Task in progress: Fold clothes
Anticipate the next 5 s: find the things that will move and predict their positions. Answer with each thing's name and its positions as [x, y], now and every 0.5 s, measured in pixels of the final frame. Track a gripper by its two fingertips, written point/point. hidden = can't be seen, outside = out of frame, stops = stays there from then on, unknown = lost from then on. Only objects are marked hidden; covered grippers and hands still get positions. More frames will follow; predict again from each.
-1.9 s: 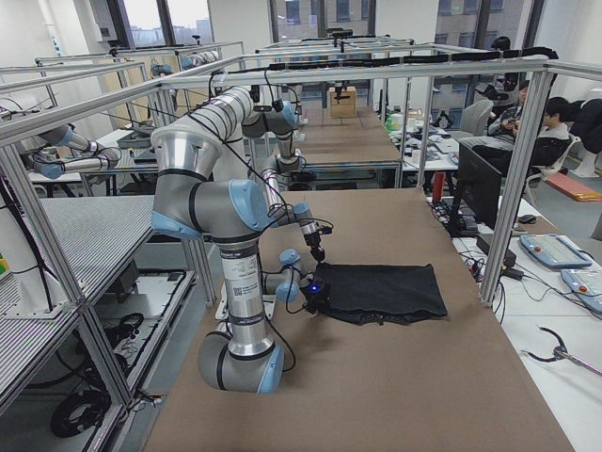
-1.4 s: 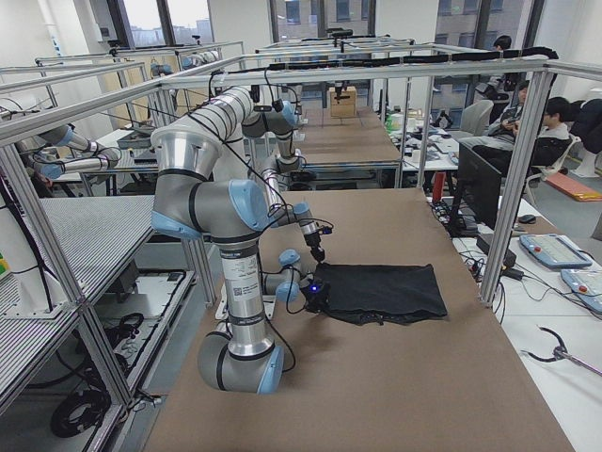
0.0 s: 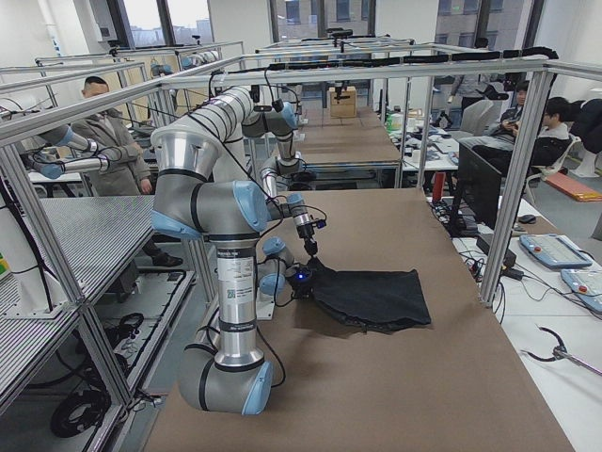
black garment: [370, 298] [376, 298] [382, 299] [389, 300] [396, 301] [401, 302] stops
left gripper: [312, 257]/[315, 255] [331, 249]/[334, 247] [350, 243]/[353, 241] [370, 250]/[373, 249] [390, 258]/[393, 256] [405, 263]/[408, 261] stops
right gripper: [309, 299]/[311, 296] [328, 294]/[331, 291] [348, 291]/[351, 288] [370, 297]/[373, 294] [391, 303]/[394, 300] [408, 308]/[411, 305] [409, 307]/[412, 302] [404, 308]/[408, 303] [395, 311]/[399, 306] [387, 314]/[390, 309] [392, 312]/[395, 308]

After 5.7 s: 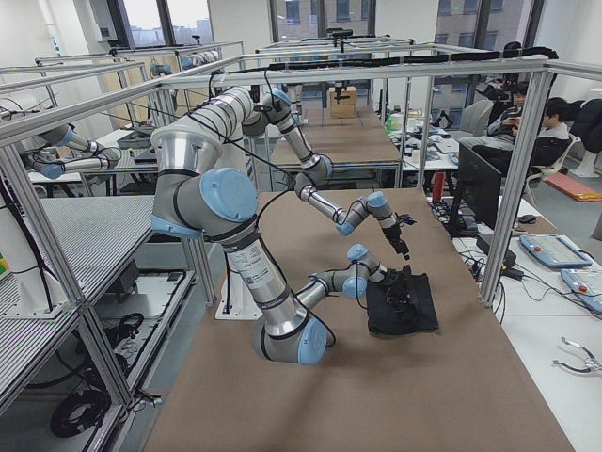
left gripper: [406, 261]/[409, 258] [403, 257]/[406, 255] [399, 254]/[402, 252] stops
right gripper: [400, 309]/[403, 306] [425, 310]/[429, 304] [429, 304]/[433, 298] [412, 303]/[417, 298] [398, 311]/[402, 305] [393, 314]/[397, 308] [388, 317]/[393, 311] [388, 319]/[392, 314] [394, 319]/[397, 316] [417, 317]/[422, 313] [441, 316]/[447, 309]

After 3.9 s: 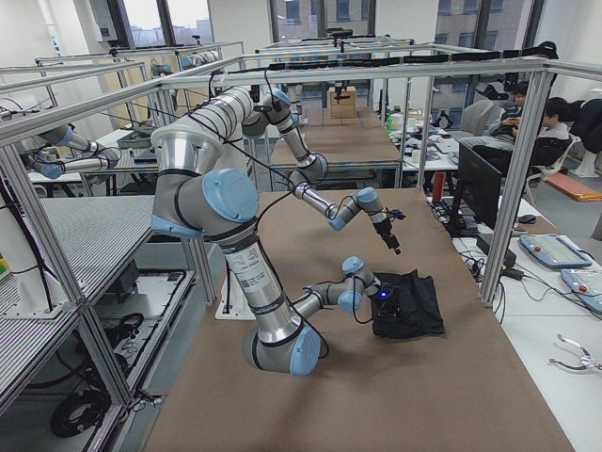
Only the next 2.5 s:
left gripper: [397, 254]/[400, 252] [397, 254]/[400, 252] [397, 254]/[400, 252] [395, 245]/[397, 243] [391, 230]/[393, 228] [387, 215]/[389, 212]
right gripper: [389, 319]/[392, 316] [413, 318]/[417, 313] [437, 316]/[442, 310] [454, 341]/[460, 333] [467, 382]/[472, 370] [481, 423]/[485, 408]

